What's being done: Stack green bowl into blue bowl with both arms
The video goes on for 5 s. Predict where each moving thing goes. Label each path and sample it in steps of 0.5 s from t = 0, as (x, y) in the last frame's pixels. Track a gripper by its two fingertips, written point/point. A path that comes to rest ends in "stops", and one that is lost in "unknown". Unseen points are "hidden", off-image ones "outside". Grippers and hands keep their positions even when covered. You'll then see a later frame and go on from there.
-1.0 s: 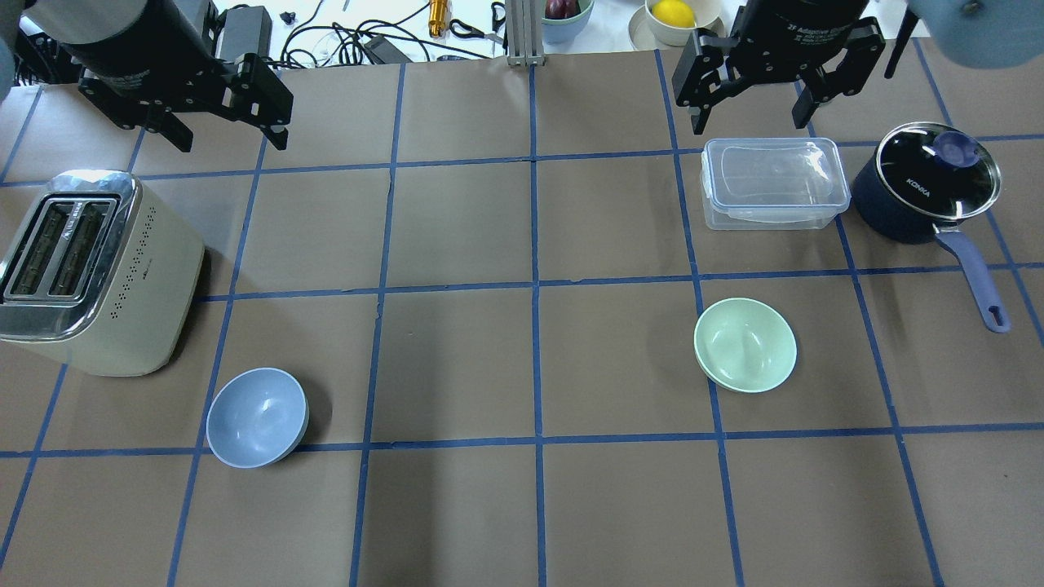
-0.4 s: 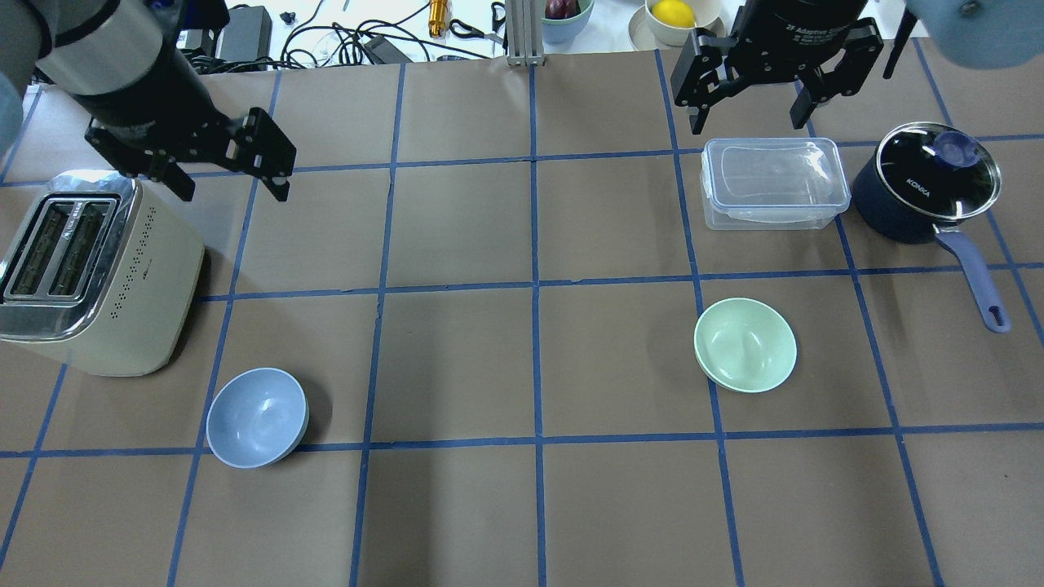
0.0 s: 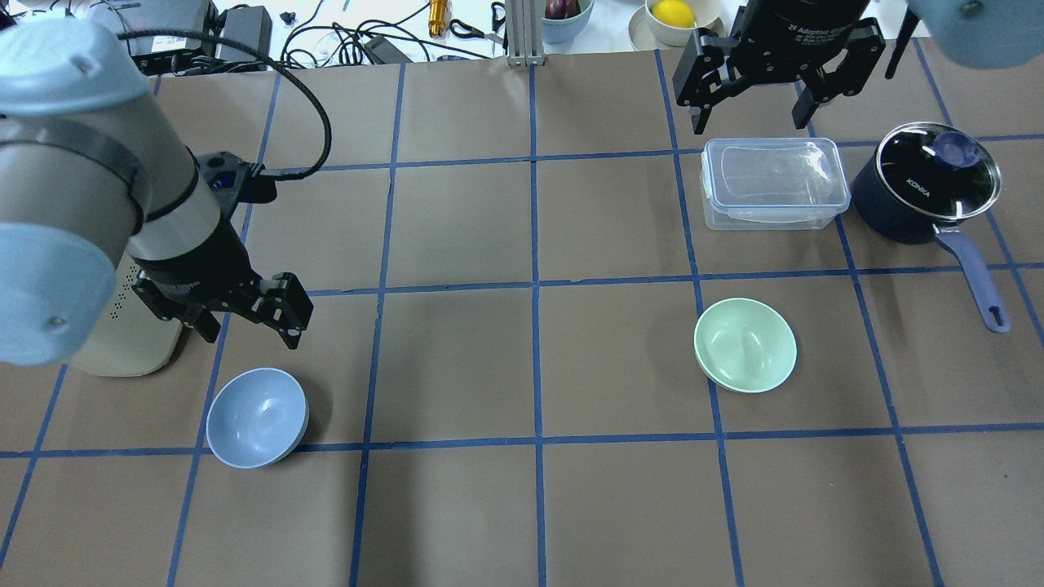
blue bowl: (256, 417) (256, 417) (256, 417) (274, 393) (309, 345) (394, 309) (487, 275) (525, 266) (531, 271) stops
green bowl: (746, 344) (746, 344) (746, 344) (746, 344) (746, 344) (746, 344) (746, 344) (746, 344) (746, 344) (742, 338) (713, 297)
robot's left gripper: (216, 331)/(293, 337) (267, 399)/(332, 404) (267, 423)/(326, 427) (294, 420)/(308, 420) (349, 354)/(352, 354) (469, 261)/(472, 261) (555, 253)/(558, 253) (564, 268)/(568, 267) (508, 228)/(561, 225) (383, 198)/(452, 201) (247, 199)/(327, 203)
robot's right gripper: (700, 125)/(793, 121) (699, 125)/(792, 121) (699, 128)/(792, 123) (699, 128)/(792, 124) (699, 127)/(792, 123) (700, 127)/(792, 123) (728, 161)/(815, 155) (797, 224)/(874, 222) (776, 307)/(842, 307) (764, 345)/(813, 345) (782, 336)/(786, 336)

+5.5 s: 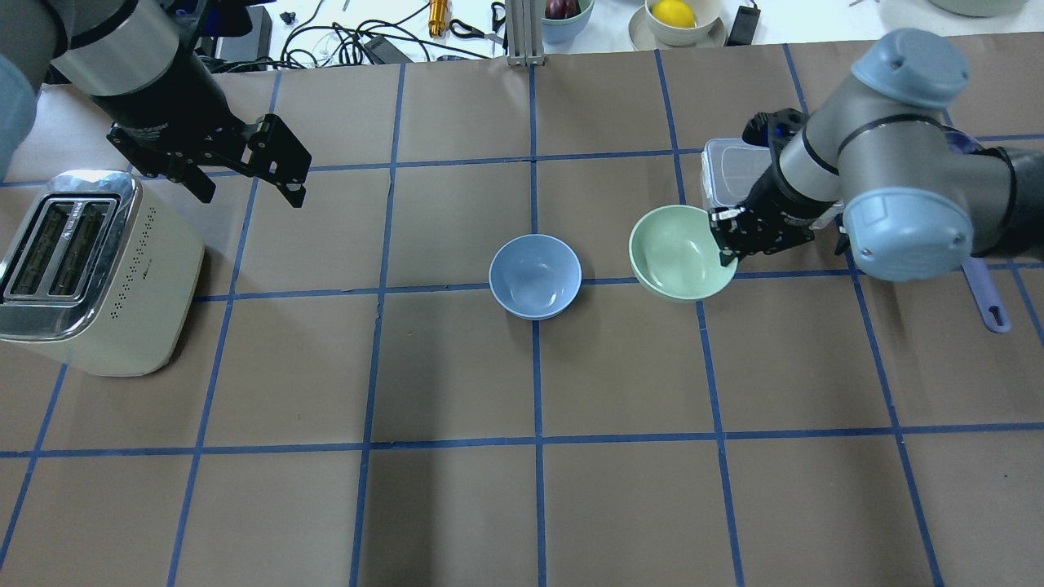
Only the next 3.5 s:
green bowl: (682, 253) (579, 232) (532, 251) (535, 271) stops
robot's right gripper: (727, 261)/(730, 262) (616, 237)/(620, 237) (579, 258)/(582, 258) (570, 265)/(590, 268) (573, 200)/(639, 206) (677, 154)/(759, 150) (744, 183)/(837, 172) (745, 197)/(839, 186)

